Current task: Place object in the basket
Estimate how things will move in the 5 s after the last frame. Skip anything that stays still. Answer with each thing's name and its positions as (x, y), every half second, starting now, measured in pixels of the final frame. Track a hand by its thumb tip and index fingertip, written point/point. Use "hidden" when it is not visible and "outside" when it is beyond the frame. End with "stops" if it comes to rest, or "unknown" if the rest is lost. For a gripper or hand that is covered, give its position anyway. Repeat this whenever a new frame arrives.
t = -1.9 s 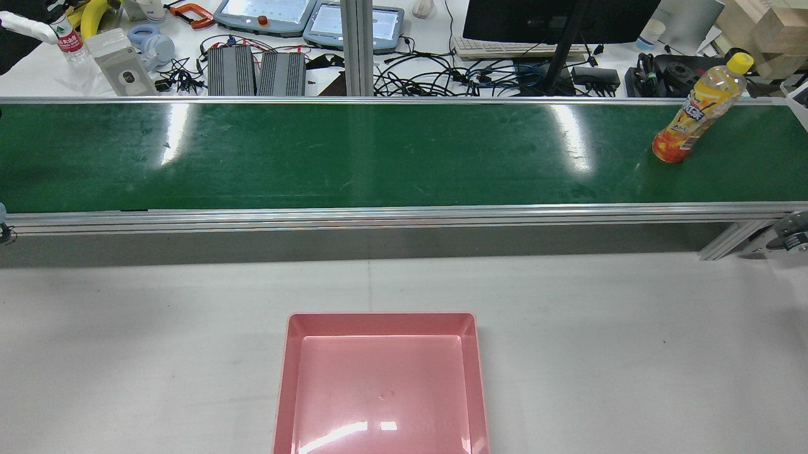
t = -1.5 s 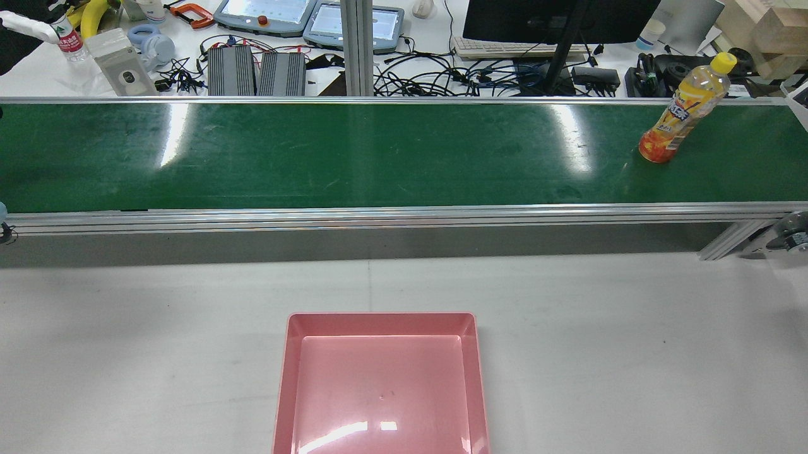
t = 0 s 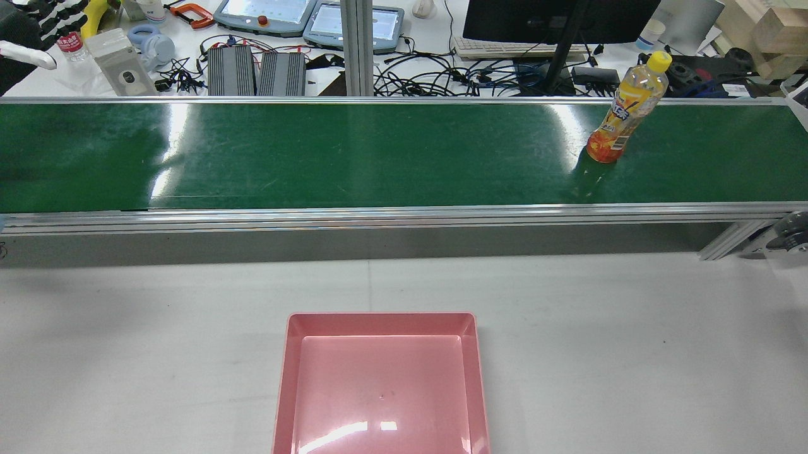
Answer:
orange drink bottle with yellow cap: (629, 108) (609, 108) (590, 108) (576, 108) (563, 108) (542, 107) (524, 107) (505, 107) (485, 107) (465, 107) (450, 107)
black and white robot hand: (56, 64)/(87, 19) (56, 63)/(87, 18) (57, 63)/(88, 18) (58, 65)/(91, 20) (61, 68)/(94, 23) (62, 69)/(95, 24) (64, 71)/(98, 26) (65, 72)/(100, 27) (67, 73)/(102, 27) stops

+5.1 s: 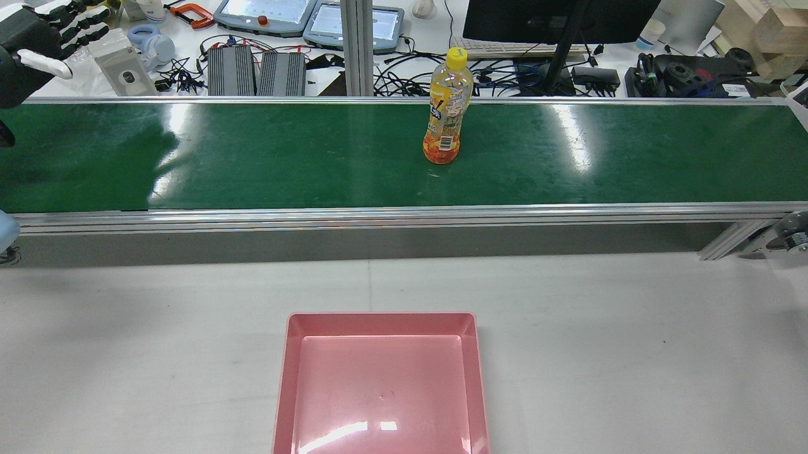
orange drink bottle with yellow cap: (447, 107) (427, 107) (406, 107) (380, 106) (364, 106) (350, 106) (333, 106) (311, 106) (290, 106) (276, 106) (250, 106)
black and white robot hand: (71, 74)/(107, 29) (71, 73)/(107, 28) (71, 73)/(107, 27) (72, 72)/(107, 26) (72, 73)/(109, 27) (73, 74)/(110, 28) (75, 74)/(112, 27) (103, 83)/(141, 37) (143, 92)/(180, 49) (159, 93)/(198, 49) (207, 119)/(235, 77)

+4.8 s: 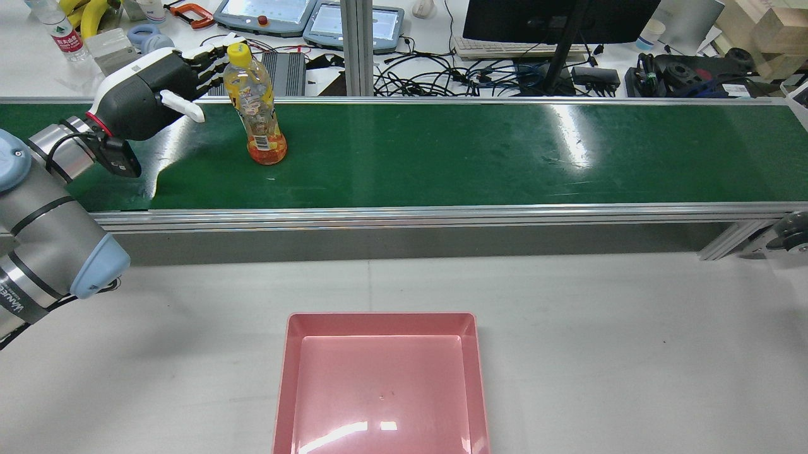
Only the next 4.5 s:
orange drink bottle with yellow cap: (255, 106) (239, 106) (226, 102) (221, 100) (246, 107) (305, 130) (356, 188) (407, 264) (425, 310) (447, 365)
black and white robot hand: (203, 119)/(229, 78) (215, 121)/(249, 73) (221, 114)/(258, 69) (230, 105)/(245, 96) (264, 108)/(264, 122) (324, 133)/(321, 147) (373, 197)/(373, 203) (422, 279)/(427, 276) (443, 330)/(451, 320) (434, 382)/(477, 314)

